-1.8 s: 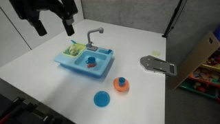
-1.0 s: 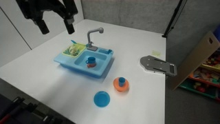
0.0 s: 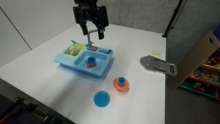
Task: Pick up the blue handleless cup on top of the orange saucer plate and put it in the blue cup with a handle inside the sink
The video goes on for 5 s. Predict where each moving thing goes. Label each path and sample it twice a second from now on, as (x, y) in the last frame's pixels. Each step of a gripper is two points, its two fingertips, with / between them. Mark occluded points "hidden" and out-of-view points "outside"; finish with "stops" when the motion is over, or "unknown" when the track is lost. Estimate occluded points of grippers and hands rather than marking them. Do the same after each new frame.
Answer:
blue handleless cup: (122, 82) (122, 82) (122, 82) (122, 82) (122, 82) (122, 82) (122, 82) (122, 82) (120, 78) (119, 74) (109, 67)
gripper: (101, 39)/(87, 35) (112, 58)/(100, 50) (118, 73)/(109, 62) (124, 80)/(116, 68) (124, 81)/(116, 69) (125, 84)/(117, 73) (127, 84)/(119, 74) (126, 87)/(119, 77) (124, 86)/(120, 80) (122, 79)/(118, 74) (112, 67)/(108, 63)

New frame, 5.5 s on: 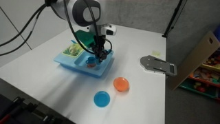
blue handleless cup: (98, 61) (99, 61) (90, 57) (83, 53) (83, 51) (88, 52) (91, 54) (91, 55) (91, 56) (91, 58) (92, 59)
gripper: (100, 63)/(97, 59) (101, 63)/(97, 60) (95, 59)/(91, 57) (84, 55)/(80, 53) (85, 52)/(81, 51) (91, 54)/(87, 52) (94, 56)/(90, 54) (95, 57)/(91, 56) (94, 59)/(90, 57) (93, 59)/(89, 57) (95, 59)/(87, 55)

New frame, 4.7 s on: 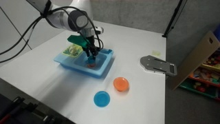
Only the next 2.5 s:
gripper: (94, 59)/(89, 57) (95, 57)/(86, 53) (94, 51)/(84, 47) (86, 43)/(75, 39) (75, 27)/(60, 23) outside

